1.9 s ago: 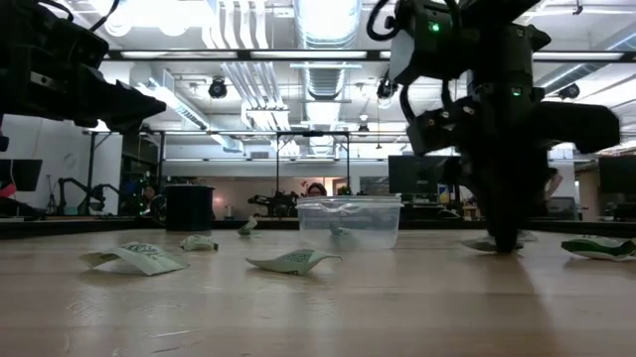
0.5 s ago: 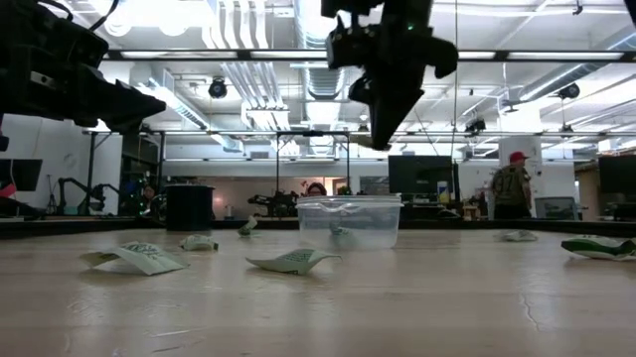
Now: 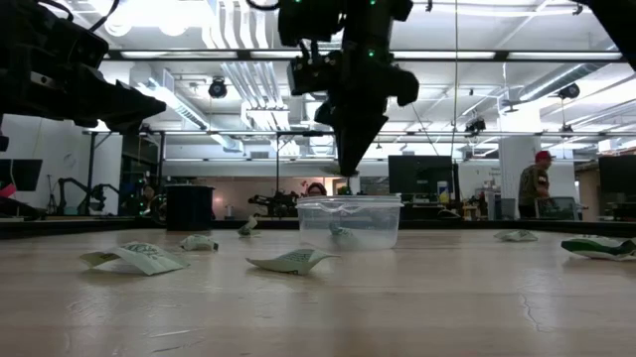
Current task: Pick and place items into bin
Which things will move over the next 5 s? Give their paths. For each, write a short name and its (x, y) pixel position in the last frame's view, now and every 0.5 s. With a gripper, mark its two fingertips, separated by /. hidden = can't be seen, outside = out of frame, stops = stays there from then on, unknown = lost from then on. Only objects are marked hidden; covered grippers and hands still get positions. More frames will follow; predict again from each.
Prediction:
crumpled pale paper scrap: (340, 171) (352, 239) stops
robot's right gripper: (348, 173)/(348, 173) (350, 177)/(349, 177) (354, 176)/(345, 177) (356, 176)/(347, 177) (439, 167)/(427, 169) (470, 154)/(450, 159) (624, 166)/(560, 174) (634, 193)/(562, 196) outside/(560, 204) outside/(565, 231) outside/(576, 259)

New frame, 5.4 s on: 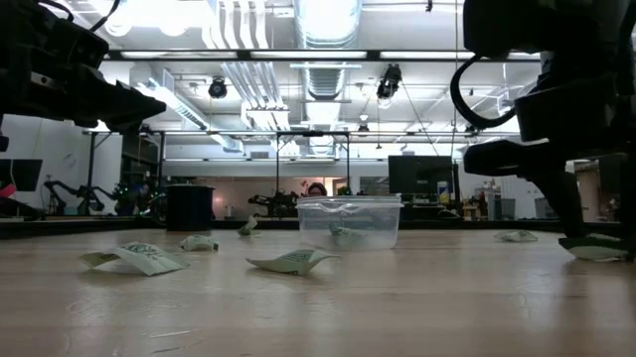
green and white paper scrap: (597, 248) (609, 248) (568, 212) (479, 158) (385, 110) (327, 106) (331, 124) (330, 177) (329, 231) stops
robot's right gripper: (630, 264)/(588, 260) (621, 260)/(621, 260) (580, 228)/(580, 228) (485, 159)/(485, 159) (390, 119)/(390, 119) (335, 117)/(335, 117) (335, 121)/(335, 121) (336, 122)/(335, 123) (331, 119)/(329, 120) stops

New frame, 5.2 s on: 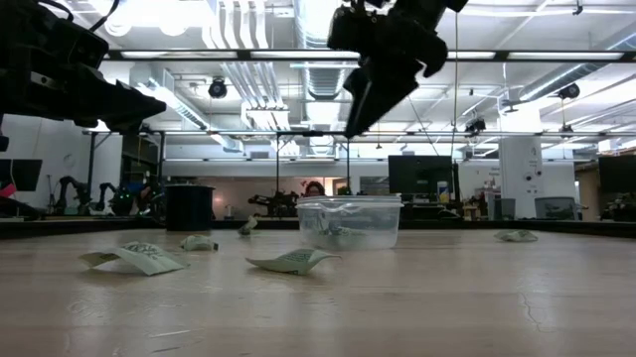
crumpled light green paper scrap: (517, 236) (517, 236) (517, 236) (517, 236) (517, 236) (517, 236) (519, 236) (518, 236) (501, 236) stops
robot's right gripper: (357, 132)/(349, 136) (391, 157)/(386, 156) (428, 181)/(424, 177) (468, 158)/(468, 159) (475, 130)/(486, 136) (504, 149)/(513, 151) (507, 206)/(518, 208) (524, 247)/(536, 248) (501, 244)/(511, 244) (481, 212)/(491, 215) (495, 238)/(505, 236)

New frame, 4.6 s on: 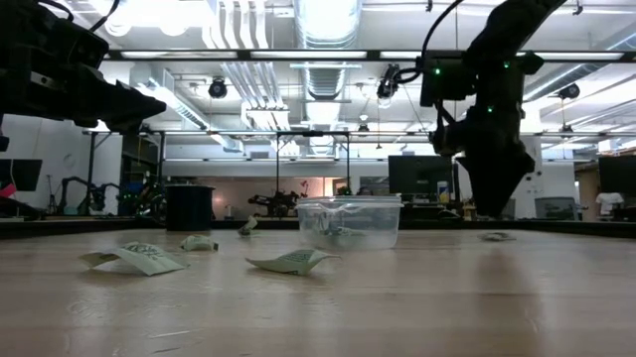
crumpled light green paper scrap: (497, 236) (496, 236) (492, 234) (487, 233) (422, 215) (399, 174) (391, 129) (364, 138) (351, 140) (343, 148) (335, 160)
robot's right gripper: (482, 214)/(493, 216) (499, 246)/(508, 243) (500, 245)/(503, 244) (501, 242)/(501, 242) (420, 214)/(420, 214) (366, 184)/(366, 184) (380, 139)/(380, 139) (364, 148)/(364, 148) (348, 143)/(348, 143) (342, 155)/(342, 156) (335, 164)/(335, 165)

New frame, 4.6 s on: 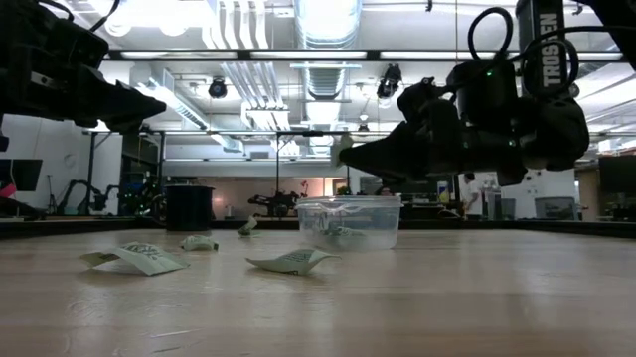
crumpled light green paper scrap: (342, 150) (333, 163) (329, 204) (328, 227) stops
robot's left gripper: (157, 116)/(149, 114) (157, 117)/(149, 114) (157, 117)/(149, 114) (157, 117)/(149, 114) (157, 117)/(149, 114) (158, 115)/(150, 112) (158, 114)/(150, 109) (159, 122)/(152, 116) (166, 125)/(159, 119) stops
robot's right gripper: (340, 157)/(340, 158) (334, 165)/(333, 167) (335, 164)/(331, 171) (333, 161)/(329, 169) (330, 155)/(327, 164) (358, 146)/(357, 155) (429, 117)/(423, 126) (440, 129)/(432, 136) (457, 136)/(448, 142) (482, 139)/(471, 145) (503, 122)/(489, 129)

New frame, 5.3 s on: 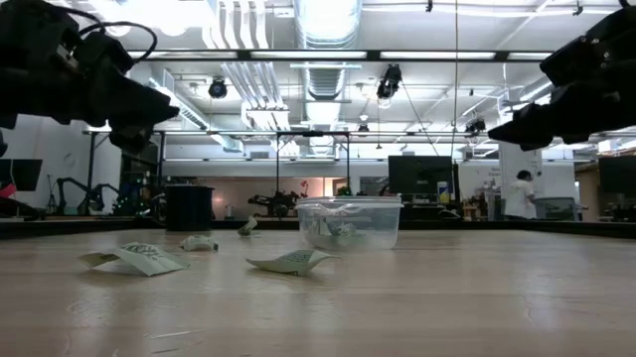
robot's left gripper: (172, 123)/(166, 116) (196, 110)/(191, 102) (232, 101)/(227, 95) (252, 65)/(246, 57) (262, 27)/(256, 20) (266, 63)/(259, 56) (251, 95)/(250, 95) (252, 90)/(252, 90) (254, 103)/(256, 104) (246, 129)/(250, 127) (245, 133)/(249, 131)

